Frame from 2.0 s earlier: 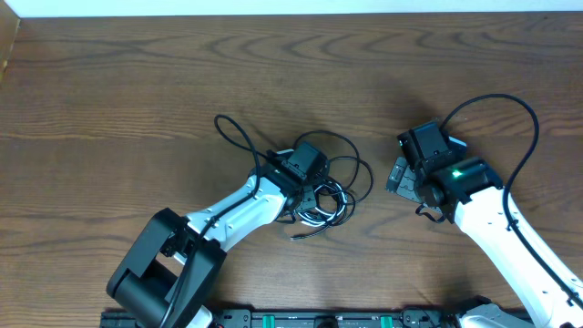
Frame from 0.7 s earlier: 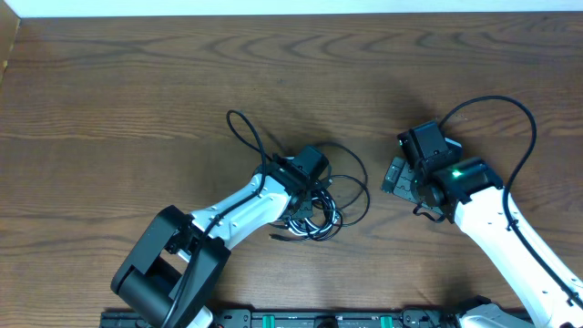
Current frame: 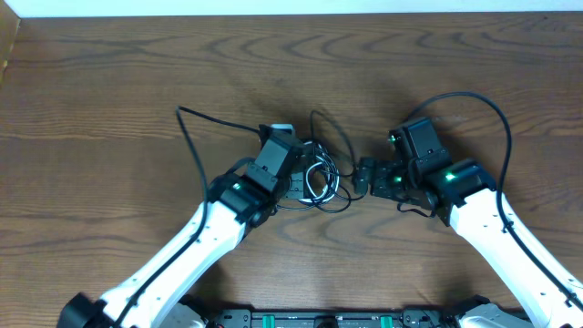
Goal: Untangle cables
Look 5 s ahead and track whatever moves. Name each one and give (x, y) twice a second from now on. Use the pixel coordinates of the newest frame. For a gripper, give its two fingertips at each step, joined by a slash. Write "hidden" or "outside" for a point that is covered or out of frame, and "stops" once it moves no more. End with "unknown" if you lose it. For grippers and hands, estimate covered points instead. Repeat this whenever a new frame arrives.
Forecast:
black cable: (323, 173) (328, 168) (324, 155) (316, 147) (305, 150) (298, 155) (301, 164) (313, 171) (309, 162) (294, 150) (291, 160)
white cable: (318, 178) (315, 167) (310, 155) (303, 144) (281, 142) (269, 144) (275, 153) (297, 162) (293, 150) (277, 136) (275, 147)
robot's left gripper: (288, 169)/(290, 169) (288, 159)/(290, 160) (289, 146)/(292, 146) (283, 135)/(285, 136) (250, 127)/(253, 127) (221, 131)/(223, 131) (241, 134)/(244, 134) (281, 151)/(283, 152) (257, 112)/(259, 113) (252, 121)/(254, 122) (252, 125)/(254, 125)
robot's right gripper: (351, 177)/(392, 185) (331, 172)/(368, 174) (334, 175)/(366, 178) (343, 182)/(371, 186) (398, 188)/(431, 200) (404, 179)/(442, 198) (389, 177)/(430, 198) stops

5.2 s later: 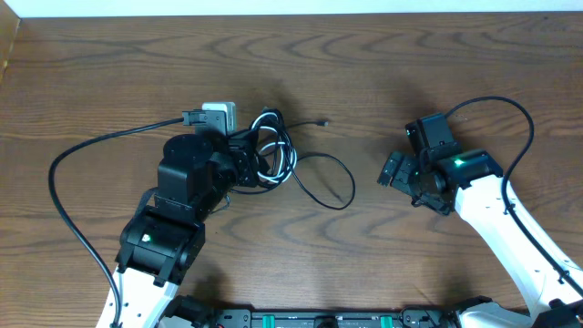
black cable: (291, 162) (303, 177) (307, 178) (309, 179) (313, 180) (316, 177) (323, 170) (327, 164) (315, 171) (306, 172) (295, 172)
white cable: (275, 151) (286, 167) (291, 170) (294, 173) (299, 176) (308, 181) (319, 180) (330, 178) (308, 189) (295, 191) (277, 189)
robot's left gripper: (252, 133)/(254, 133) (267, 149)/(269, 149) (276, 153)/(278, 154) (279, 153)/(280, 153) (300, 162)/(301, 163) (306, 167)/(307, 168) (307, 166)/(308, 167) (308, 166)/(309, 167) (290, 173)/(291, 173) (283, 178)/(285, 178) (231, 172)/(238, 171)
robot's right gripper: (386, 175)/(426, 196) (375, 169)/(413, 190) (348, 160)/(381, 180) (325, 166)/(357, 179) (311, 172)/(345, 179) (309, 174)/(346, 180) (319, 174)/(348, 179) (344, 178)/(359, 183) (347, 181)/(363, 186) (344, 181)/(371, 190) (343, 181)/(375, 192)

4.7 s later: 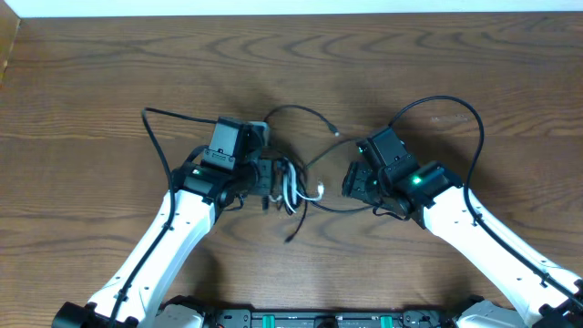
black cable: (304, 171) (289, 173) (289, 173) (289, 173) (289, 173) (289, 173) (289, 173) (289, 171) (296, 173) (302, 178) (295, 175)
white cable: (292, 189) (266, 189) (266, 189) (266, 189) (266, 189) (266, 189) (266, 189) (266, 188) (277, 187) (280, 189) (273, 190)
robot's left gripper: (265, 172)/(267, 172) (205, 176)/(241, 169) (195, 165)/(238, 155) (184, 161)/(231, 152) (207, 168)/(250, 160) (218, 182)/(256, 166) (230, 182)/(264, 174) (244, 177)/(246, 177) (261, 180)/(263, 180) (262, 172)/(264, 173) (260, 171)/(261, 172)
robot's right gripper: (345, 182)/(373, 192) (341, 180)/(377, 193) (340, 179)/(379, 193) (340, 179)/(379, 193) (340, 179)/(380, 193) (340, 179)/(381, 193) (339, 180)/(380, 194) (338, 184)/(378, 198) (314, 190)/(353, 194) (300, 190)/(321, 196) (284, 176)/(307, 190)

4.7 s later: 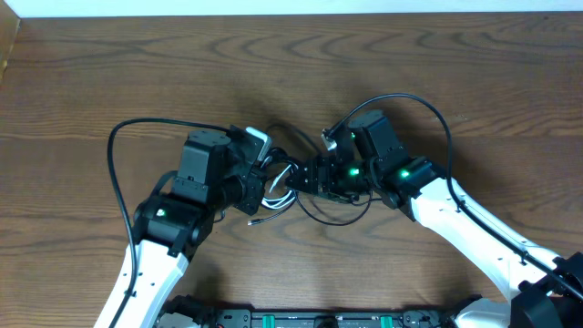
black cable: (302, 179) (291, 173) (281, 166) (279, 166) (288, 177) (297, 187) (306, 191) (314, 186) (314, 184) (301, 187) (288, 190)
white cable: (278, 190) (269, 190) (260, 191) (259, 192) (270, 193) (281, 195) (286, 193) (281, 186) (276, 182) (271, 183) (266, 185)
robot's left gripper: (262, 172)/(264, 173) (264, 170)/(266, 171) (262, 185)/(264, 186) (232, 190)/(234, 191) (255, 196)/(257, 198) (287, 189)/(289, 191) (304, 210)/(305, 212) (278, 179)/(279, 181) (227, 154)/(229, 154) (215, 150)/(216, 149) (260, 157)/(261, 157)
robot's right gripper: (287, 182)/(308, 190) (281, 165)/(306, 180) (306, 179)/(335, 191) (300, 185)/(333, 187) (293, 171)/(309, 166) (276, 181)/(292, 178) (299, 181)/(323, 183) (367, 177)/(394, 189) (395, 173)/(425, 191) (392, 172)/(430, 197) (360, 176)/(398, 194)

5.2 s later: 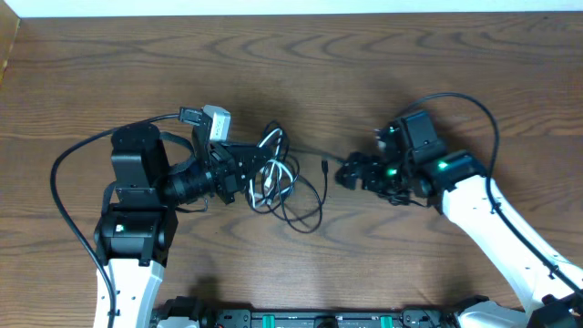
black cable: (289, 180) (299, 192) (318, 177) (331, 158) (348, 168) (344, 179) stops
white cable: (271, 173) (278, 185) (297, 182) (318, 166) (343, 183) (365, 188) (370, 188) (370, 188) (368, 188) (365, 189) (375, 186)
robot's left gripper: (270, 151)/(271, 151) (281, 167)/(282, 169) (284, 176)/(284, 177) (266, 173)/(267, 175) (249, 159)/(251, 164) (218, 158)/(221, 158) (225, 179)/(237, 176) (238, 188)/(259, 187) stops
robot's right gripper: (332, 176)/(368, 188) (289, 184)/(325, 188) (328, 184)/(364, 196) (396, 170)/(429, 195) (415, 170)/(448, 199) (425, 178)/(447, 200) (386, 166)/(413, 183) (352, 160)/(382, 166) (345, 156)/(364, 154) (352, 166)/(352, 166) (358, 156)/(358, 156)

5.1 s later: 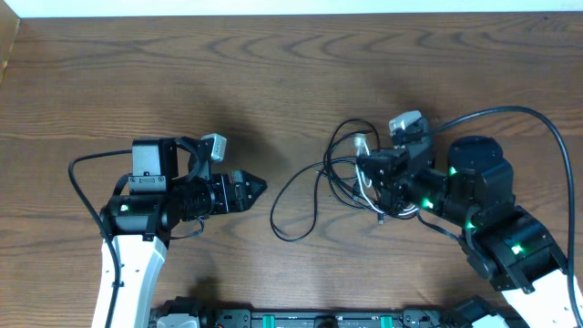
white cable: (378, 186) (376, 187) (376, 181) (380, 178) stops
robot's left gripper: (235, 189)/(266, 185) (233, 187)/(267, 183) (264, 189)/(290, 189) (304, 188)/(338, 200) (296, 201)/(337, 197) (331, 195)/(370, 198) (346, 193)/(376, 196) (356, 193)/(375, 196) (361, 191)/(376, 193) (364, 190)/(377, 192) (370, 191)/(371, 191)
robot's right gripper: (358, 160)/(358, 160) (344, 166)/(344, 166) (339, 147)/(339, 147) (339, 146)/(339, 146) (363, 133)/(363, 133) stops

